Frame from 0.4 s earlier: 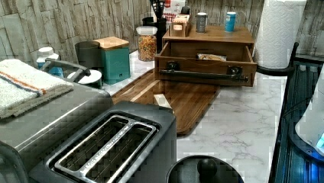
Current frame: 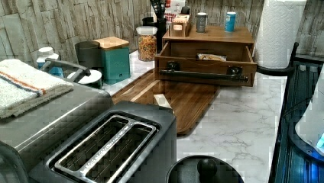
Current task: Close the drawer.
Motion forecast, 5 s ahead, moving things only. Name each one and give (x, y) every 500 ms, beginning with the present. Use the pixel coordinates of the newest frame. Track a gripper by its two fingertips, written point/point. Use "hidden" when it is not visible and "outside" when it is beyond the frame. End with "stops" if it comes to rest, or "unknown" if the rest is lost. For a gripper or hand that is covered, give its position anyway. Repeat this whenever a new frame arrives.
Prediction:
wooden drawer with black handle: (206, 63) (206, 63) (206, 63) (206, 63) (206, 63) (206, 63) (206, 63) (206, 62) (206, 57) (207, 50) (207, 48)
black robot gripper: (158, 18)/(160, 18) (153, 30)/(156, 29) (148, 41)/(151, 40) (155, 55)/(158, 54) (171, 71)/(173, 70) (186, 87)/(189, 86) (197, 94)/(200, 93) (203, 89)/(206, 88) (202, 80)/(205, 80) (199, 67)/(201, 67) (200, 63)/(202, 62)

